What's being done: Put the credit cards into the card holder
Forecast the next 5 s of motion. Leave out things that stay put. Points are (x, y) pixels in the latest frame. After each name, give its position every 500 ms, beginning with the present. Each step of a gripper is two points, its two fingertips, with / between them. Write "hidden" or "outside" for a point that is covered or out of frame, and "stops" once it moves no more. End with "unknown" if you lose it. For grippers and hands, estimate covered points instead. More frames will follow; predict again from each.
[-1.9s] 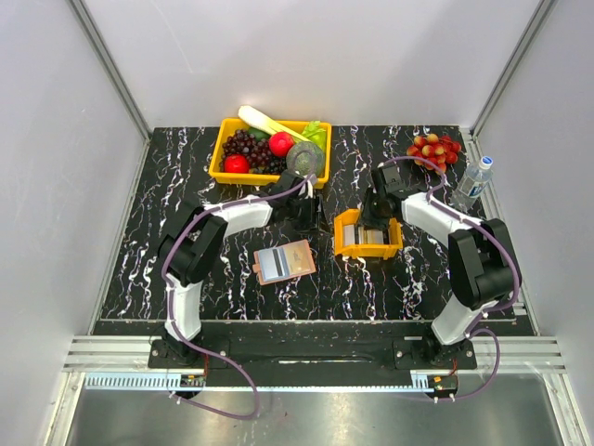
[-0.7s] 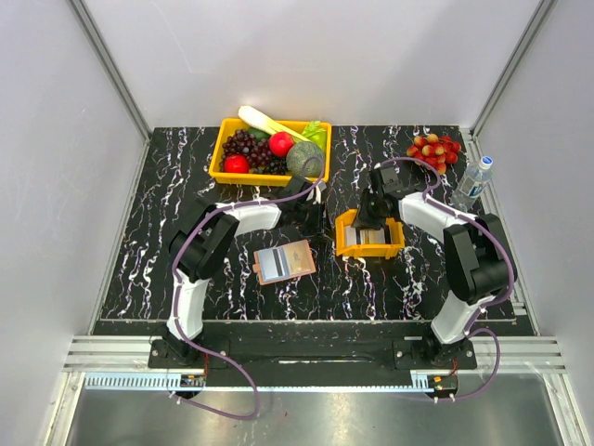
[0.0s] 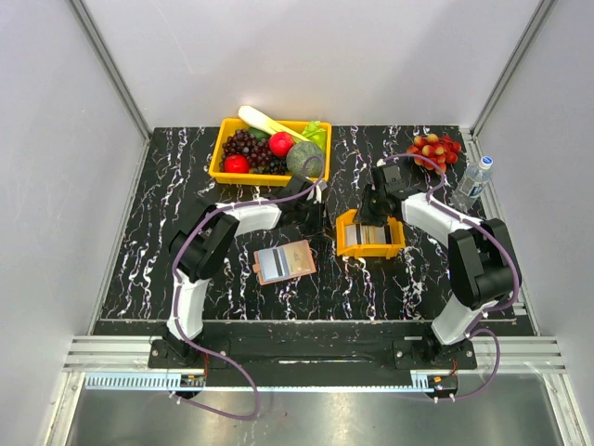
robot's right gripper: (356, 220)/(362, 222) (357, 226)/(363, 227) (357, 226)/(360, 227) (351, 221)/(352, 222) (343, 223)/(345, 223) (345, 224)/(345, 224) (341, 220)/(346, 221) (336, 227)/(346, 229) stops

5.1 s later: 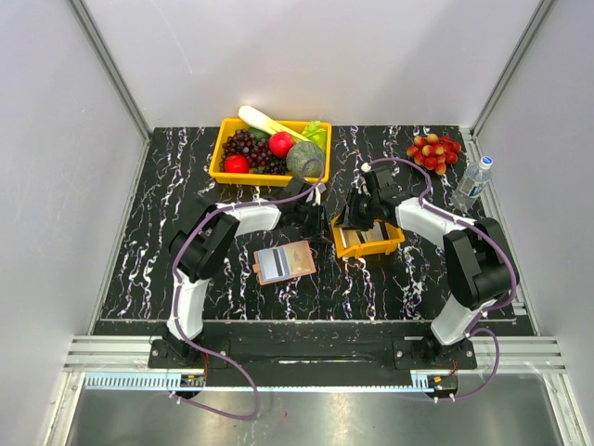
robot's right gripper: (336, 225)/(342, 227) (337, 225)/(341, 226) (343, 223)/(343, 223) (340, 223)/(341, 223) (339, 222)/(339, 222) (344, 223)/(344, 223) (348, 220)/(348, 220) (349, 222)/(349, 222) (360, 219)/(360, 219) (365, 223)/(365, 223) (367, 225)/(369, 226)

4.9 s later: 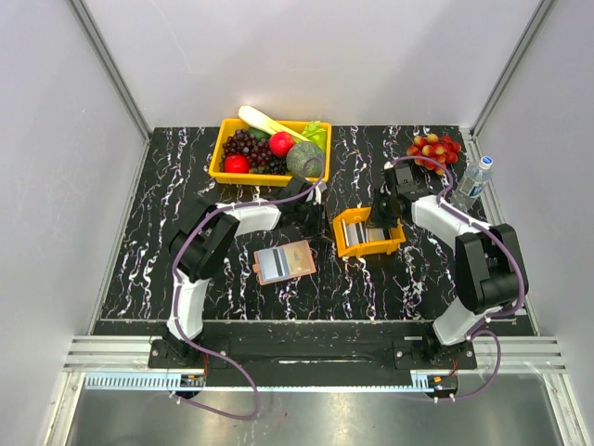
robot's left gripper: (332, 240)/(334, 240) (332, 240)/(334, 240) (332, 239)/(335, 239) (332, 239)/(335, 239) (332, 239)/(335, 238) (332, 239)/(335, 238) (332, 239)/(335, 238) (332, 238)/(335, 238) (331, 239)/(334, 239) (326, 231)/(337, 230) (281, 229)/(306, 227)
robot's right gripper: (367, 225)/(367, 225) (364, 221)/(370, 223) (363, 222)/(368, 224) (364, 220)/(364, 220) (367, 210)/(367, 210) (361, 209)/(361, 209) (348, 222)/(348, 222) (345, 226)/(345, 226) (348, 232)/(348, 232) (354, 213)/(354, 213) (347, 220)/(347, 220)

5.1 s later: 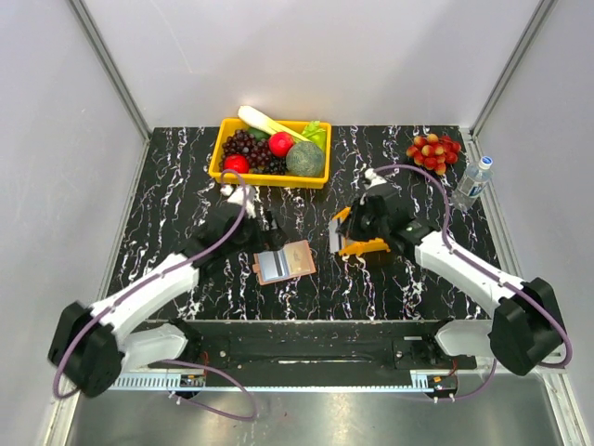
grey credit card with black stripe: (336, 236) (306, 253) (298, 252) (299, 258) (295, 259) (295, 253) (294, 242) hidden hidden hidden hidden
robot's left gripper: (260, 238)/(287, 236) (228, 265)/(253, 258) (246, 274)/(260, 270) (252, 272)/(261, 269) (256, 268)/(257, 268) (258, 257)/(258, 257) stops
robot's right gripper: (338, 230)/(338, 230) (308, 247)/(308, 247) (300, 246)/(300, 246) (300, 250)/(300, 250) (297, 253)/(297, 253) (301, 248)/(301, 248) (282, 237)/(282, 237) (273, 243)/(273, 243) stops

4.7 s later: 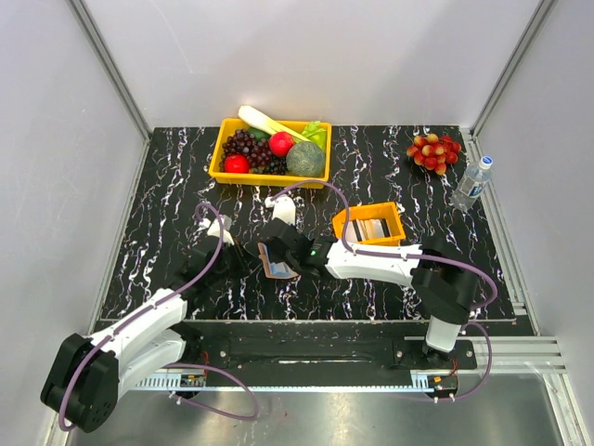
robot's left gripper: (260, 260)/(260, 260) (260, 259)/(260, 259) (260, 259)/(260, 259) (260, 259)/(260, 259) (259, 260)/(259, 260) (252, 273)/(252, 273) (252, 269)/(252, 269) stops
robot's right gripper: (272, 244)/(272, 244) (270, 241)/(270, 241) (271, 242)/(271, 242) (273, 244)/(273, 244) (281, 243)/(281, 243) (306, 245)/(306, 245) (295, 247)/(295, 247) (294, 258)/(294, 258) stops

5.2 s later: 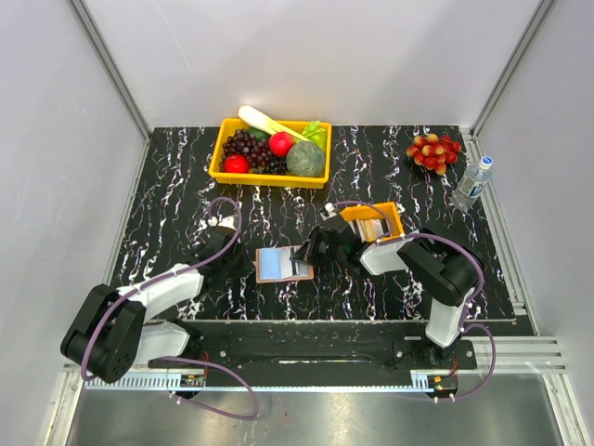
grey credit card with black stripe: (296, 261) (296, 260) (295, 261) (292, 266) (288, 266) (283, 268) (279, 270) (274, 270) (273, 270) (276, 267) (277, 264)
robot's left gripper: (253, 267)/(253, 267) (253, 267)/(253, 267) (253, 267)/(253, 267) (253, 267)/(253, 267) (254, 267)/(254, 267) (253, 270)/(253, 270) (253, 273)/(253, 273) (253, 274)/(253, 274) (252, 273)/(252, 273) (256, 269)/(256, 269) (265, 264)/(265, 264)
robot's right gripper: (292, 258)/(292, 258) (292, 255)/(292, 255) (291, 257)/(291, 257) (287, 262)/(287, 262) (284, 262)/(284, 262) (279, 263)/(280, 264) (282, 264)/(289, 267) (272, 265)/(279, 267) (284, 256)/(292, 256) (290, 261)/(299, 262) (268, 261)/(278, 260)

